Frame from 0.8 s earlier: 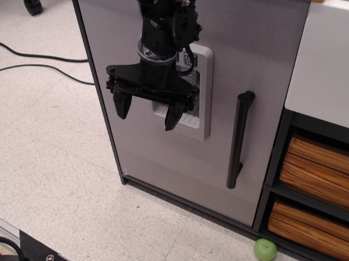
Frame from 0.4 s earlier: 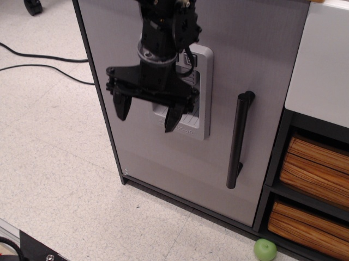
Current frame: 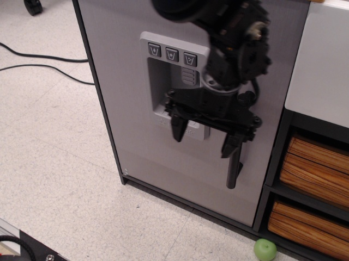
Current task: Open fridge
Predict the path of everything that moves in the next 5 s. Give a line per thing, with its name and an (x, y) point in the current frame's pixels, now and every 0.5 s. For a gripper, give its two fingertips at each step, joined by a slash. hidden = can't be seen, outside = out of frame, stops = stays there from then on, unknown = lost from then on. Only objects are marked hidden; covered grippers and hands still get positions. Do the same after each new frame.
gray toy fridge door: (193, 96) (193, 97) (192, 97) (190, 100) (182, 108) (182, 108) (182, 108) (182, 108) (182, 108) (177, 111) (168, 117)
black robot gripper: (178, 142)/(224, 158) (196, 132)/(232, 144) (214, 122)/(240, 131) (224, 116)/(241, 123) (203, 127)/(219, 136) (209, 147)/(239, 164) (215, 167)/(260, 192) (279, 187)/(321, 217) (292, 168)/(333, 195) (265, 142)/(306, 164) (217, 116)/(259, 132)

